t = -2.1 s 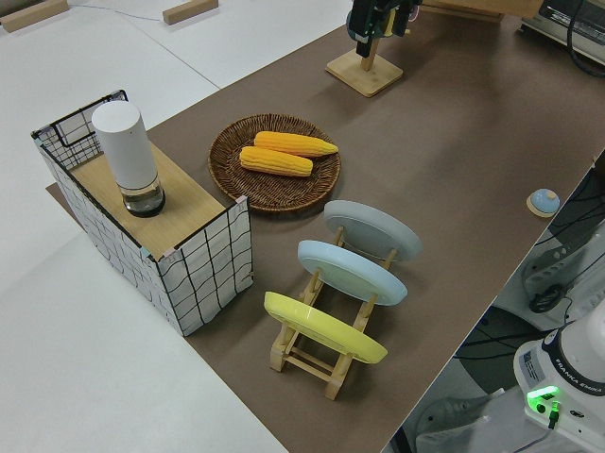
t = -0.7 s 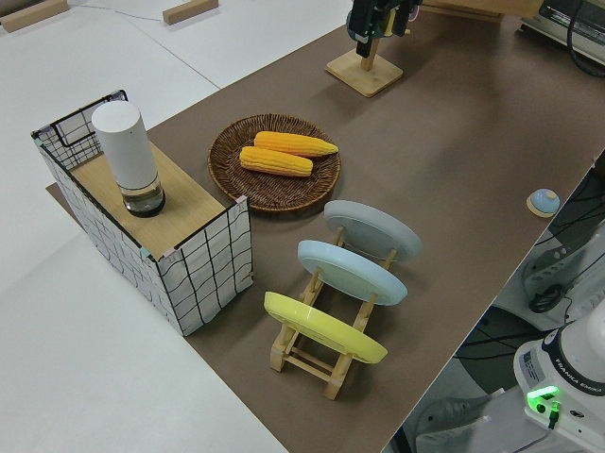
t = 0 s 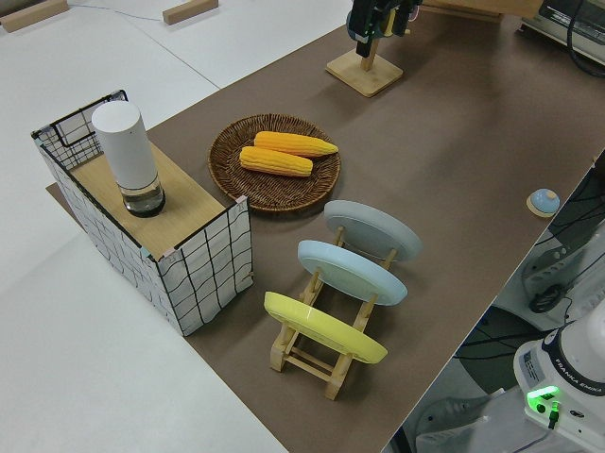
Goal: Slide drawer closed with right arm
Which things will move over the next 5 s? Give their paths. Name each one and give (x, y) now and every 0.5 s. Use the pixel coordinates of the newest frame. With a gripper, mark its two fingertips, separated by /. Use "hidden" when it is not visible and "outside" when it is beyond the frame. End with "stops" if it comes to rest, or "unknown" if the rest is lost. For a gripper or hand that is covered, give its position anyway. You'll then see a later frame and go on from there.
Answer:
right gripper: outside outside outside outside outside outside outside (484, 15)/(487, 15) (480, 7)/(482, 7) (477, 3)/(480, 3) outside

